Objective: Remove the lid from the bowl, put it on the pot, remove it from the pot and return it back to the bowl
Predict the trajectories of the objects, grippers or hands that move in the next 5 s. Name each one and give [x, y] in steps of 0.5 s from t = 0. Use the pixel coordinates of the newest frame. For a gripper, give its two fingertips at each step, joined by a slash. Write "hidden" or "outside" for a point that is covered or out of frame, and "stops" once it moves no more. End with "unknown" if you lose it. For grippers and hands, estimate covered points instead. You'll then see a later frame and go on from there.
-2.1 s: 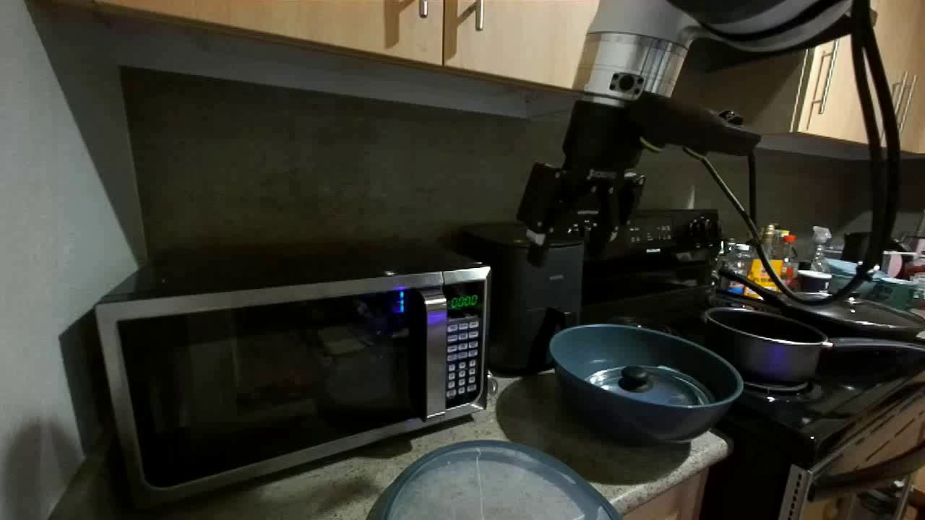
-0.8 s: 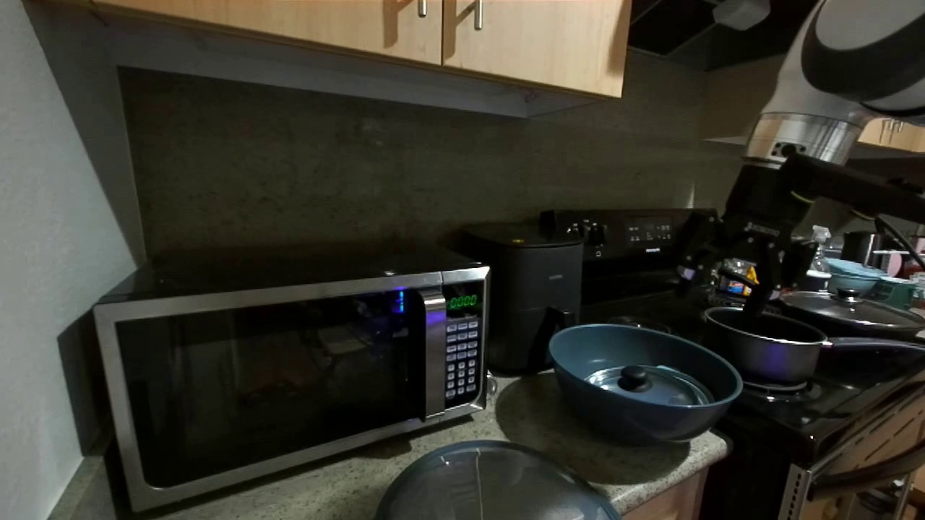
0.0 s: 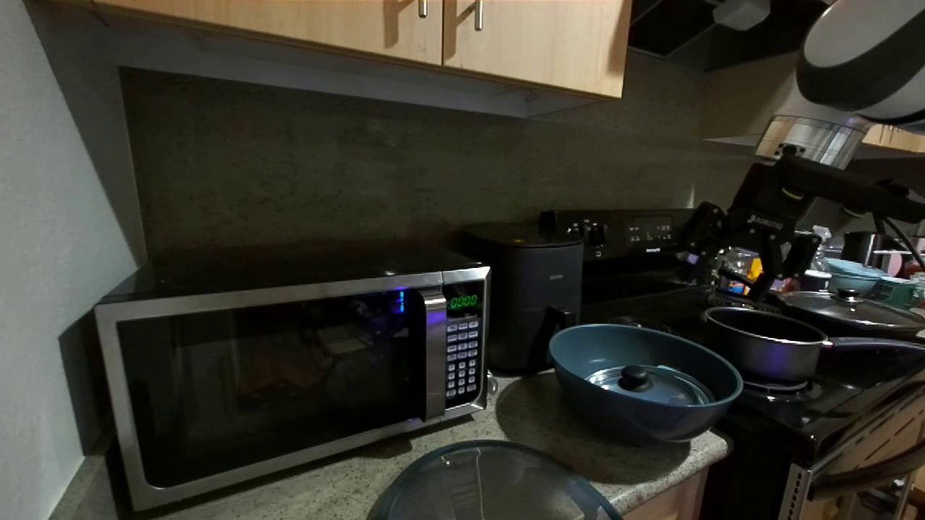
gripper: [751, 300]/[689, 281] [753, 302]/[694, 285] [736, 310]/[681, 294] [706, 329]/[655, 315] [695, 335]/[646, 322] [665, 364]/[618, 356] [633, 371]/[587, 372] [632, 366]/[586, 368] [638, 375]/[596, 372] [627, 376]/[608, 374] [621, 375]/[604, 373]

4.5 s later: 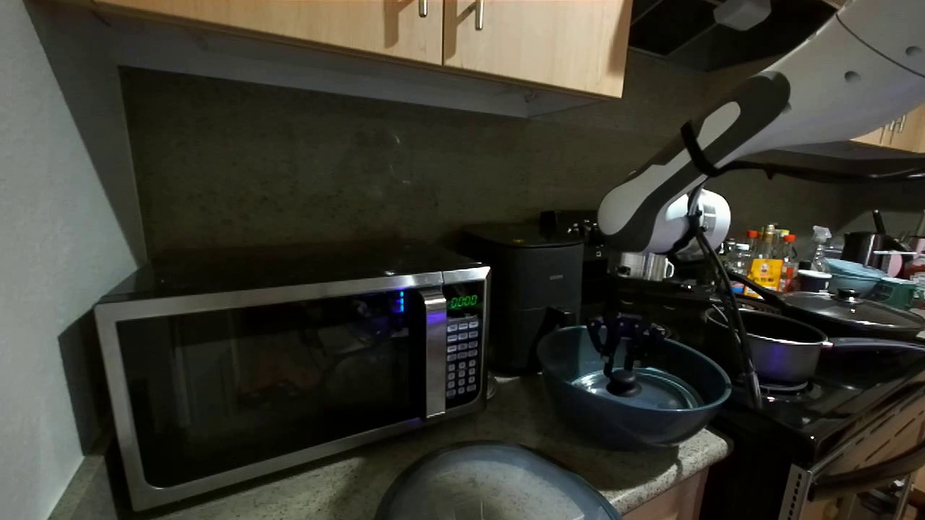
glass lid with black knob: [626, 393] [626, 394] [627, 394] [627, 394] [627, 394] [625, 392] [621, 389] [596, 348] [591, 328] [620, 311] [659, 291]
gripper: [626, 376]/[608, 374] [622, 375]/[604, 373] [626, 371]/[584, 366] [635, 371]/[586, 366] [644, 377]/[594, 373] [640, 385]/[603, 381] [634, 383]/[609, 380] [605, 334]/[581, 329] [600, 308]/[576, 301] [633, 284]/[610, 278] [691, 268]/[667, 260]

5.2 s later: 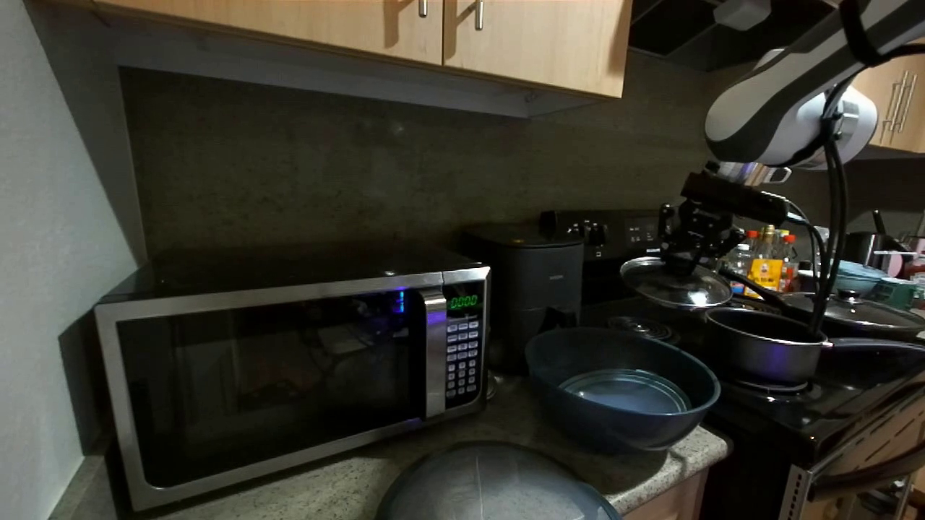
glass lid with black knob: [675, 283] [700, 272] [722, 277] [740, 290] [744, 308] [755, 319] [769, 322] stops
gripper: [688, 269]/[665, 260] [708, 262]/[685, 252] [754, 260]/[732, 247] [754, 280]/[732, 268] [753, 299]/[733, 287] [766, 308]/[745, 297] [785, 311]/[763, 300] [783, 310]/[761, 299] [775, 309]/[743, 293] [779, 302]/[737, 281] [779, 306]/[736, 285]

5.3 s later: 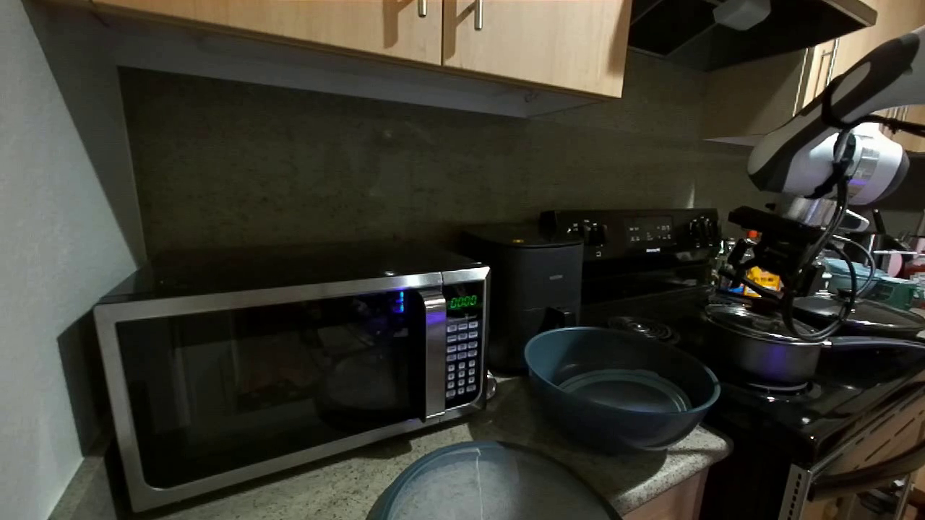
glass lid with black knob: [765, 322] [760, 320] [757, 319] [742, 318] [715, 317] [689, 315] [661, 322] [636, 314] [628, 285] [634, 320] [643, 356]
gripper: [778, 309]/[736, 289] [768, 311]/[742, 298] [767, 310]/[745, 300] [751, 281]/[731, 270] [742, 269]/[722, 258] [707, 293]/[685, 284] [665, 314]/[642, 311] [643, 302]/[621, 297] [640, 263]/[618, 255] [645, 307]/[620, 302] [655, 335]/[628, 333]

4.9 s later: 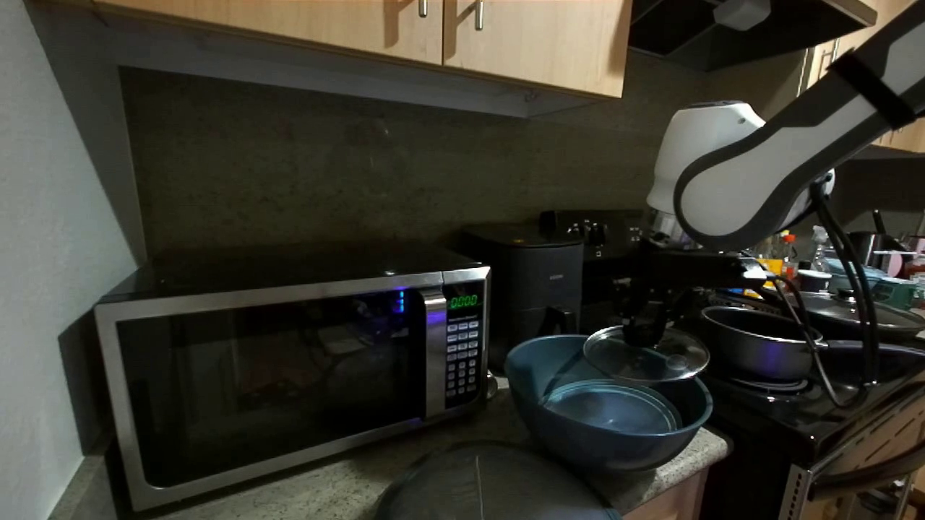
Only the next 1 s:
glass lid with black knob: [646, 352] [626, 380] [605, 408]
gripper: [654, 335]/[628, 333] [632, 361]/[606, 363] [613, 386]/[587, 392]

